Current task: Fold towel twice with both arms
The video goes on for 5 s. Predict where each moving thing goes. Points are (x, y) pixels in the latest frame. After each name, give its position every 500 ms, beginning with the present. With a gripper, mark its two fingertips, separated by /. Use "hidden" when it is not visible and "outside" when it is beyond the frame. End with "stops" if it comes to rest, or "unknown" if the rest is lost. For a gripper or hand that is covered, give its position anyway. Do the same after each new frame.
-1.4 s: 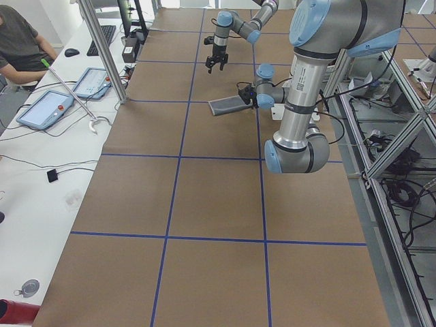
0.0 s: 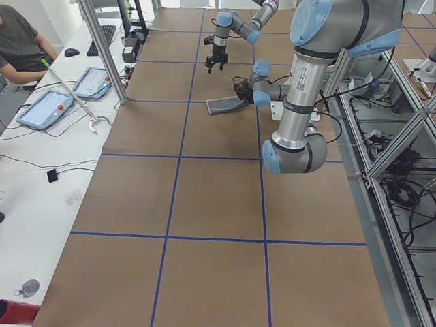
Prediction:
grey towel: (226, 105) (223, 105) (219, 105) (217, 105) (216, 104) (210, 103) (205, 101) (201, 101) (199, 101) stops
robot's left gripper: (245, 101)/(245, 101) (240, 103)/(240, 103) (234, 105)/(234, 105) (230, 106)/(230, 106) (225, 98)/(225, 98) (214, 94)/(214, 94) (204, 90)/(204, 90) (194, 87)/(194, 87) (191, 91)/(191, 91) (185, 93)/(185, 93) (182, 94)/(179, 90)
robot's right gripper: (210, 74)/(221, 71) (210, 74)/(221, 71) (210, 74)/(221, 71) (210, 74)/(221, 71) (210, 74)/(220, 71) (208, 69)/(218, 66) stops

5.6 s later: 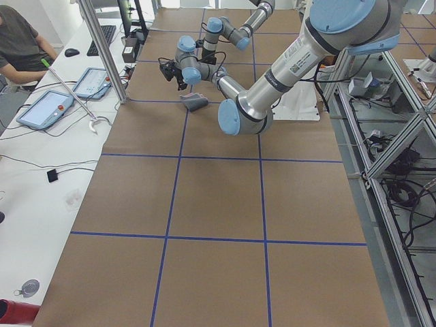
robot's left gripper: (179, 90)/(172, 79) (180, 93)/(173, 82) (183, 98)/(176, 86) stops
robot's right gripper: (199, 76)/(209, 73) (192, 85)/(203, 83) (192, 91)/(202, 90) (190, 93)/(199, 92) (189, 95)/(195, 94) (190, 95)/(193, 95) (191, 94)/(191, 94) (192, 91)/(192, 91) (195, 91)/(195, 91) (195, 91)/(196, 91) (192, 87)/(201, 86)

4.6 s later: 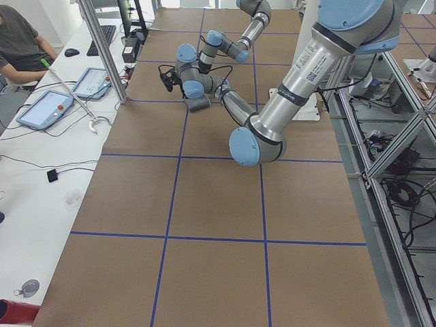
robot's left gripper: (184, 98)/(176, 85) (184, 99)/(177, 87) (186, 95)/(180, 82) (187, 99)/(182, 86) (173, 115)/(169, 100) (168, 153)/(170, 137) (172, 199)/(180, 181) (180, 214)/(187, 193) (185, 219)/(192, 198) (186, 219)/(192, 198) (184, 216)/(190, 195)
robot's right gripper: (195, 91)/(196, 91) (193, 84)/(202, 83) (193, 72)/(203, 70) (191, 67)/(201, 66) (188, 59)/(197, 56) (190, 42)/(195, 38) (198, 29)/(200, 24) (203, 23)/(203, 17) stops

